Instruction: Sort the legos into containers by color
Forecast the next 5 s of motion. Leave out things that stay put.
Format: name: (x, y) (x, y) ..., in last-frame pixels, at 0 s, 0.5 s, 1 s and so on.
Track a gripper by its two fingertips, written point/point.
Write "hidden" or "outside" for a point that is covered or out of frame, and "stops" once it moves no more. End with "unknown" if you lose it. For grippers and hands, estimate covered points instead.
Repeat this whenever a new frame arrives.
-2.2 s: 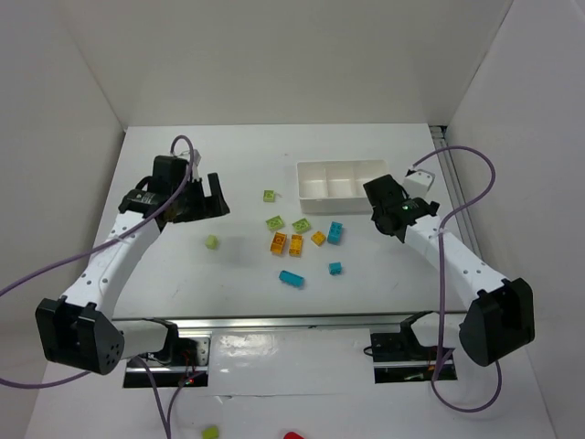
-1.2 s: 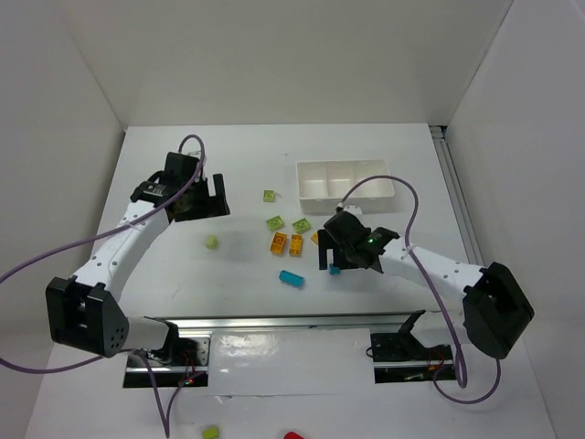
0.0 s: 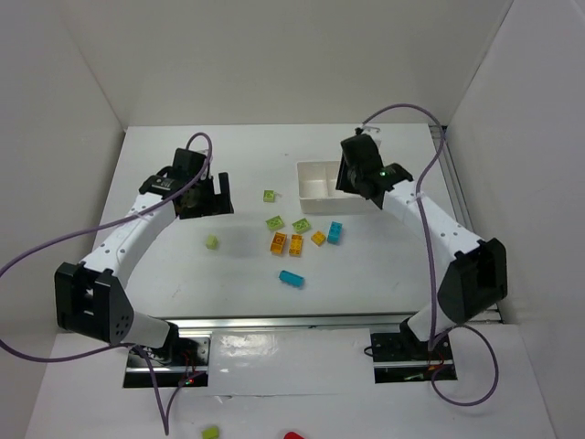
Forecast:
long teal studded brick: (335, 232) (335, 232) (335, 232) (337, 228) (340, 222) hidden hidden (345, 193) stops
long teal brick: (292, 278) (292, 278) (292, 278) (292, 278) (292, 278) (292, 278) (292, 278) (292, 278) hidden hidden (342, 182)
small orange brick: (318, 238) (318, 238) (318, 238) (315, 248) (311, 262) (311, 262) (311, 262) hidden hidden (311, 262) (311, 262)
robot's right gripper: (341, 183)/(352, 184) (334, 174)/(358, 178) (325, 213)/(354, 216) (325, 233)/(345, 236) (336, 216)/(347, 218) (330, 171)/(353, 176) (302, 220)/(330, 214) (285, 284)/(302, 267) (290, 280)/(296, 274) (323, 191)/(331, 191) (330, 173)/(355, 176)

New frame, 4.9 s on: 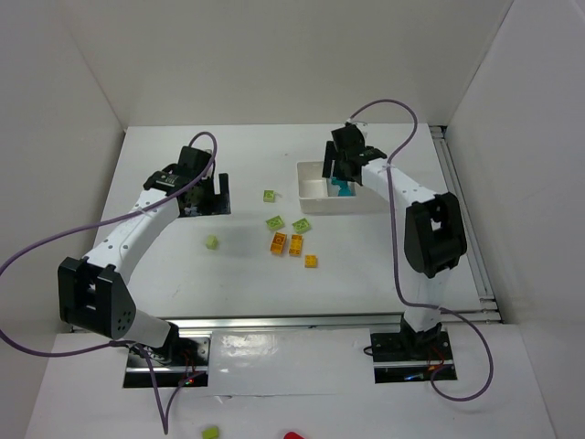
small orange brick: (311, 262) (311, 262) hidden hidden hidden hidden (310, 181) (310, 181) (310, 181) hidden (312, 180)
long orange brick: (278, 242) (278, 242) (278, 242) (278, 242) (278, 242) (278, 242) (278, 242) (278, 242) (277, 241) hidden (309, 187)
robot's right gripper: (330, 173)/(355, 176) (301, 227)/(331, 223) (304, 266)/(322, 262) (304, 242)/(314, 240) (311, 180)/(322, 180) (306, 188)/(328, 187) (273, 247)/(297, 241) (265, 248)/(285, 242) (266, 244)/(277, 241) (297, 186)/(308, 186) (301, 174)/(322, 174)

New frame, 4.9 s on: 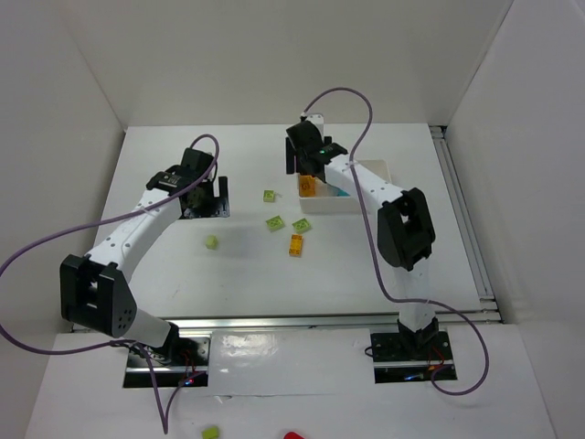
long orange brick: (296, 245) (296, 245) (295, 244) (298, 244) hidden hidden (305, 184) (305, 184) hidden (305, 184) (305, 184)
robot's right gripper: (295, 167)/(319, 166) (291, 228)/(320, 224) (285, 251)/(304, 248) (294, 232)/(305, 230) (307, 171)/(319, 171) (298, 193)/(320, 191) (294, 240)/(320, 232) (295, 230)/(313, 222) (298, 219)/(314, 214) (361, 172)/(377, 176) (332, 173)/(358, 176)

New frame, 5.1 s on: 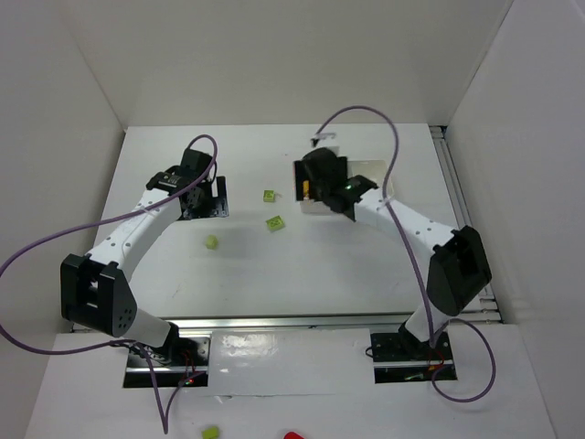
lime green square brick: (275, 223) hidden hidden hidden hidden (362, 181) stops
small lime green brick: (269, 196) hidden hidden hidden (269, 196) (269, 196) (269, 196) (269, 196) hidden hidden (373, 183)
robot's left gripper: (190, 217)/(221, 214) (179, 211)/(211, 205) (177, 211)/(209, 204) (180, 212)/(212, 206) (188, 206)/(219, 201) (185, 207)/(217, 201) (163, 224)/(193, 211) (162, 225)/(191, 211) (161, 225)/(190, 210) (164, 225)/(194, 211) (170, 223)/(199, 211)
robot's right gripper: (303, 188)/(331, 186) (262, 238)/(286, 224) (268, 229)/(283, 221) (281, 195)/(297, 190) (366, 168)/(382, 173) (328, 167)/(354, 169) (243, 190)/(268, 184) (254, 198)/(278, 194) (264, 199)/(273, 198) (287, 160)/(298, 160) (368, 169)/(379, 173)

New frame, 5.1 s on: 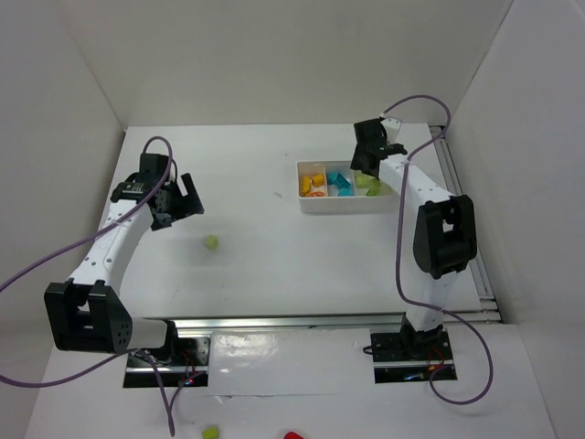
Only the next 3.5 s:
rounded lime green brick: (211, 241) (211, 241) hidden hidden hidden hidden hidden (365, 189)
robot's left gripper: (170, 223)/(199, 211) (160, 211)/(190, 198) (134, 208)/(160, 187) (134, 215)/(160, 193) (135, 214)/(161, 192) (146, 213)/(171, 192) (153, 208)/(177, 188) (155, 207)/(179, 187)
robot's right gripper: (363, 166)/(386, 173) (279, 184)/(307, 180) (208, 257)/(227, 238) (204, 245)/(215, 233) (218, 234)/(226, 226) (325, 156)/(337, 157) (359, 170)/(381, 177) (386, 149)/(413, 164)

